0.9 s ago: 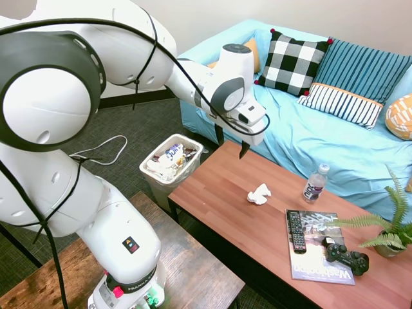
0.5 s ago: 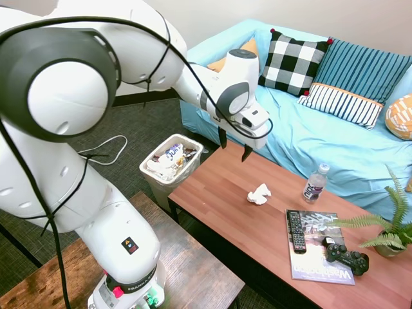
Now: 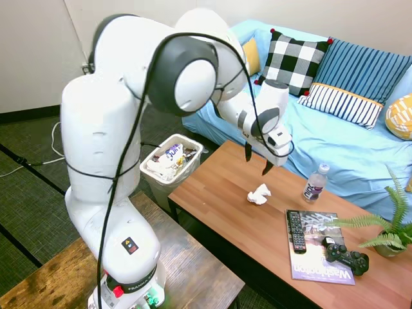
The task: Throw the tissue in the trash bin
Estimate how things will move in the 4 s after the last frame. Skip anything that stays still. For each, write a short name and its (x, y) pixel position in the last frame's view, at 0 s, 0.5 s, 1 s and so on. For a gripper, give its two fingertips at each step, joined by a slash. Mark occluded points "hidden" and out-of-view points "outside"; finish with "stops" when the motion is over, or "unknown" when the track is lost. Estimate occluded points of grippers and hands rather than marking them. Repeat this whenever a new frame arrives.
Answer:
crumpled white tissue: (259, 194) (259, 194) (259, 194) (259, 194) (259, 196) (251, 184) (236, 155) (209, 141) (184, 138)
gripper: (263, 171)/(249, 159) (268, 189)/(256, 176) (267, 198)/(256, 185) (268, 201)/(257, 188) (266, 198)/(259, 190) (264, 194)/(262, 191) (248, 152)/(248, 152) (207, 134)/(207, 134) (180, 137)/(179, 137)

